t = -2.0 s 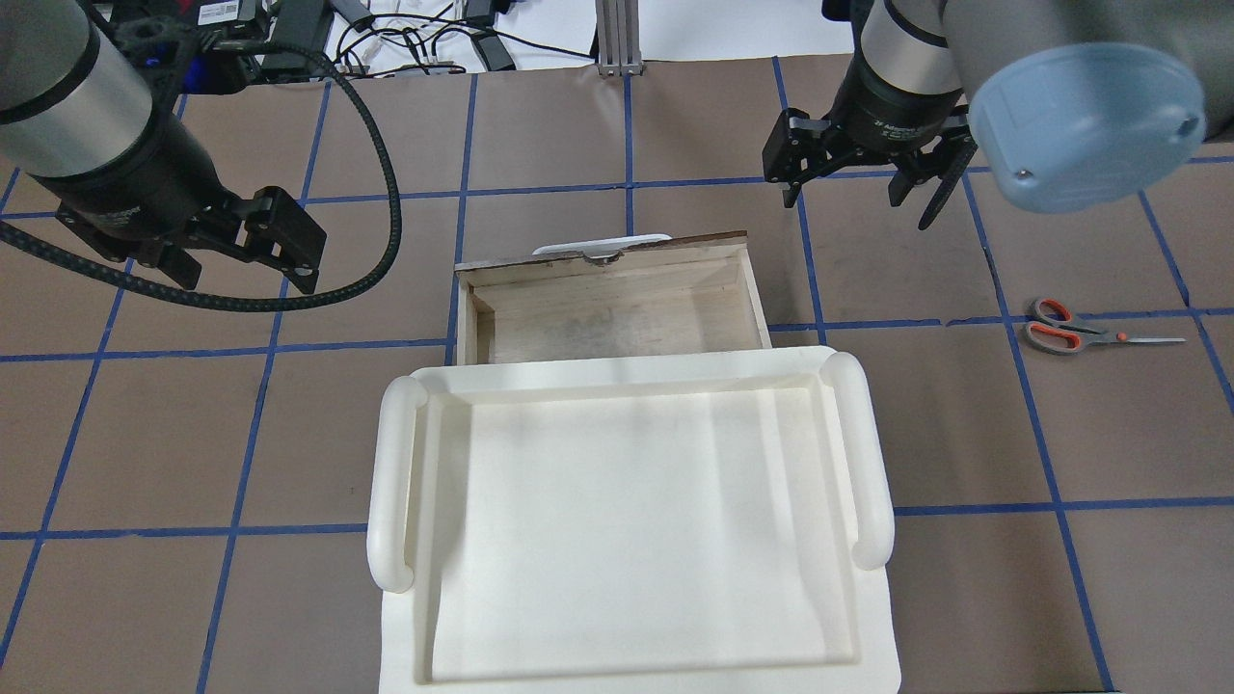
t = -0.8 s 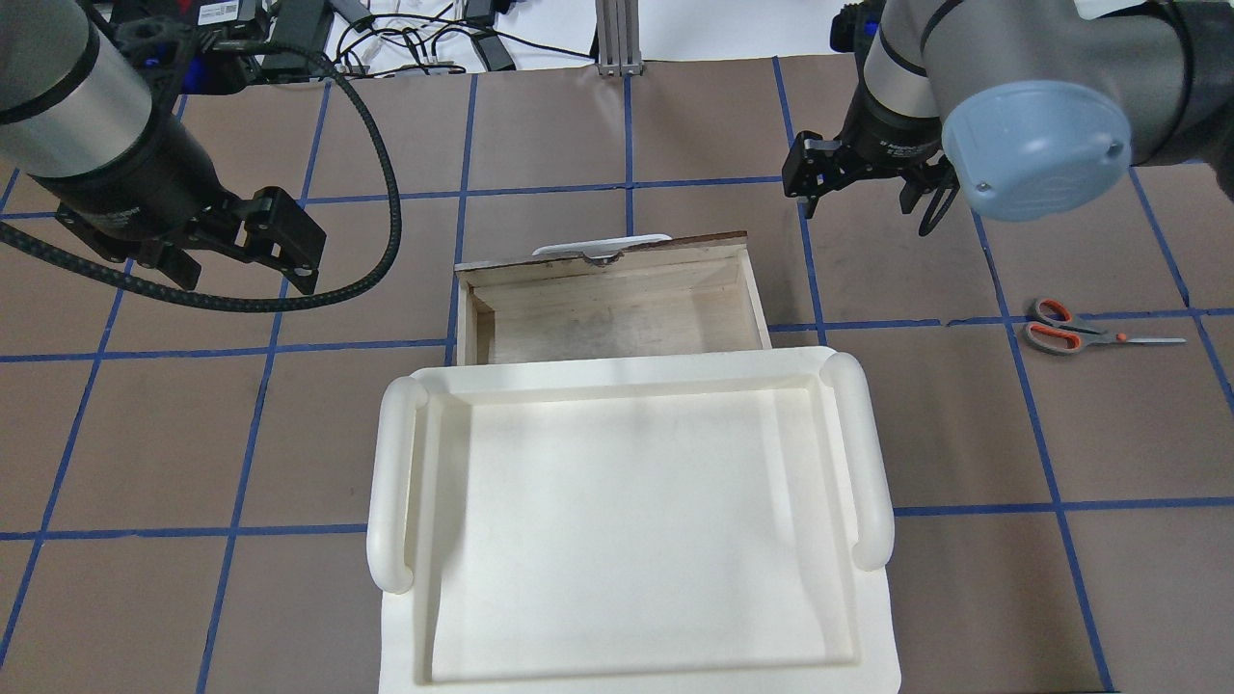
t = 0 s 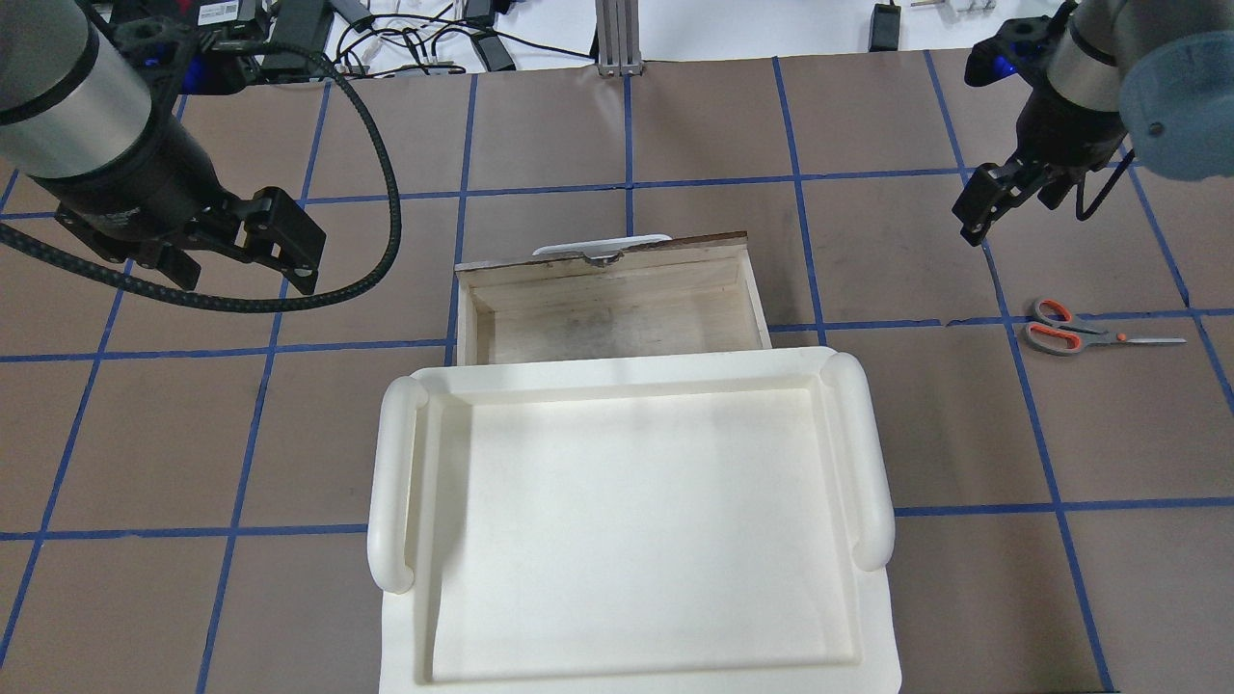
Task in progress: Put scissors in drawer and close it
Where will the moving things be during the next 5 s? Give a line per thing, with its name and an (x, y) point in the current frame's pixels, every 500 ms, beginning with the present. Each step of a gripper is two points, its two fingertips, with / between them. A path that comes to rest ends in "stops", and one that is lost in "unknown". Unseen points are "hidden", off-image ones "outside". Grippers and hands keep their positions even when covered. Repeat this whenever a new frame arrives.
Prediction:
orange-handled scissors: (1091, 332) (1091, 332) (1091, 332) (1091, 332) (1091, 332) (1091, 332) (1091, 332) (1091, 332) (1091, 332) (1094, 329) (1077, 300)
robot's right gripper: (970, 237)/(1042, 205) (1054, 271)/(1078, 216) (1149, 300)/(1142, 237) (1153, 340)/(1143, 279) (1123, 352)/(1114, 292) (1102, 353)/(1092, 293) (1105, 350)/(1093, 289) (1103, 351)/(1089, 291) (1101, 354)/(1088, 296) (1099, 346)/(1091, 313) (1110, 335)/(1106, 314)

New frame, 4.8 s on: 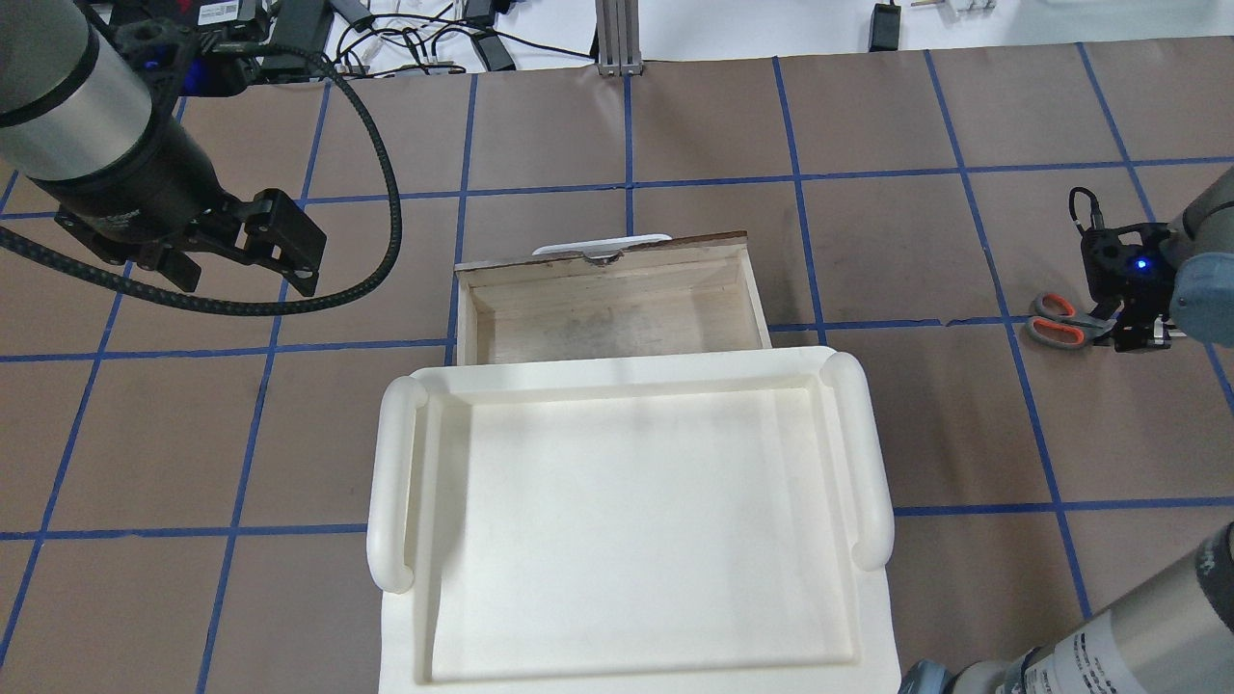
orange-handled scissors: (1095, 328) (1058, 270) (1020, 212) (945, 169) (813, 184) (703, 228) (623, 279) (611, 301) (613, 316) (616, 331) (619, 343)
robot's right gripper: (1103, 342)/(1098, 318) (1125, 311)/(1123, 290) (1077, 235)/(1077, 212) (956, 181)/(958, 158) (816, 198)/(823, 173) (679, 264)/(689, 238) (622, 300)/(626, 274) (624, 312)/(626, 286) (626, 330)/(628, 304) (628, 349)/(630, 322) (622, 346)/(626, 287)

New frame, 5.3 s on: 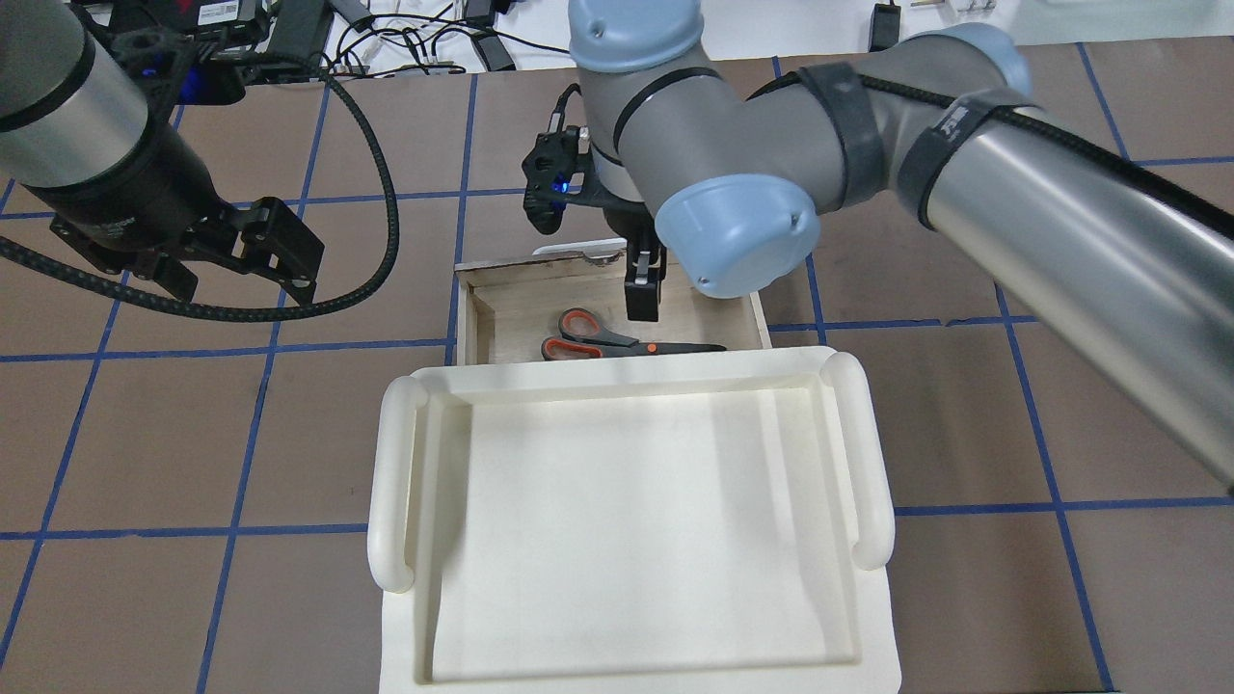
wooden drawer with white handle: (609, 312) (609, 312) (609, 312) (609, 312) (609, 312) (609, 312) (609, 312) (609, 312) (609, 312) (611, 329) (614, 357)
robot's left gripper: (193, 294)/(303, 297) (201, 297)/(311, 292) (218, 272)/(324, 265) (293, 208)/(389, 204) (422, 180)/(509, 167) (515, 190)/(591, 177) (540, 217)/(612, 208) (550, 230)/(620, 226) (566, 235)/(634, 228) (564, 254)/(633, 246) (572, 277)/(644, 266)
robot's right gripper: (648, 313)/(658, 237) (760, 238)/(798, 168) (807, 181)/(891, 142) (867, 153)/(970, 142) (862, 146)/(968, 149) (878, 150)/(986, 144) stops

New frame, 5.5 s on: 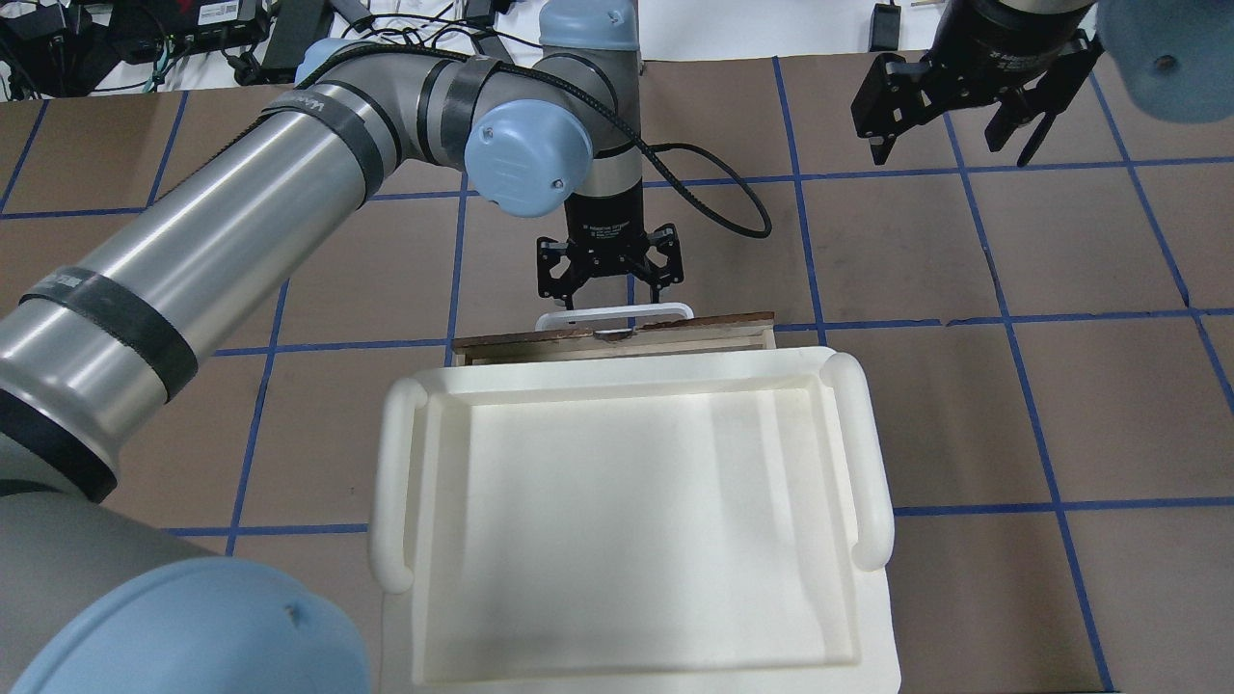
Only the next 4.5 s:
robot's left gripper: (572, 319)/(649, 310) (559, 379)/(637, 371) (569, 396)/(649, 388) (582, 353)/(660, 344) (564, 262)/(643, 262) (506, 219)/(596, 221) (399, 269)/(496, 267) (274, 234)/(377, 226) (266, 222)/(368, 215) (263, 200)/(365, 196)

